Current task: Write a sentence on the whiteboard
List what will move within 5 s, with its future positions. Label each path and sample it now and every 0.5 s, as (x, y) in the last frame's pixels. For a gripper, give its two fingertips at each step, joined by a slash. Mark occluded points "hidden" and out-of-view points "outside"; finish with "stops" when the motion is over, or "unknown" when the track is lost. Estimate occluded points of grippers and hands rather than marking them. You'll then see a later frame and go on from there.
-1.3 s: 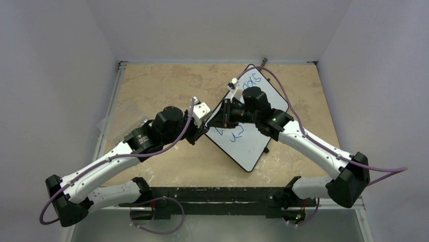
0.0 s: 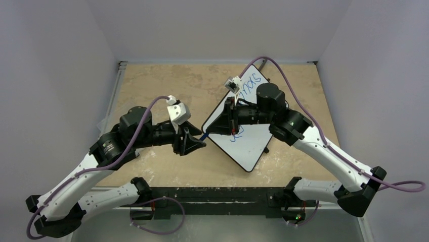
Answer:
white marker with blue cap: (213, 126) (214, 124) (207, 116) (183, 117) (178, 134) (183, 143) (187, 146) (191, 148) stops
robot's left gripper: (202, 133)/(206, 143) (209, 138)/(210, 140) (202, 131)/(203, 133) (178, 131)/(180, 131) (178, 151)/(180, 151) (183, 156)/(185, 156) (178, 157)/(190, 156) (175, 150)/(191, 148) (169, 126)/(188, 127) (151, 111)/(175, 113) (149, 114)/(172, 119)
robot's right gripper: (207, 129)/(207, 128) (208, 130)/(208, 129) (205, 135)/(211, 122) (208, 122)/(221, 111) (213, 117)/(228, 107) (214, 118)/(230, 109) (213, 119)/(229, 109) (216, 118)/(232, 109) (231, 115)/(249, 107) (250, 122)/(270, 119) (251, 122)/(271, 120)

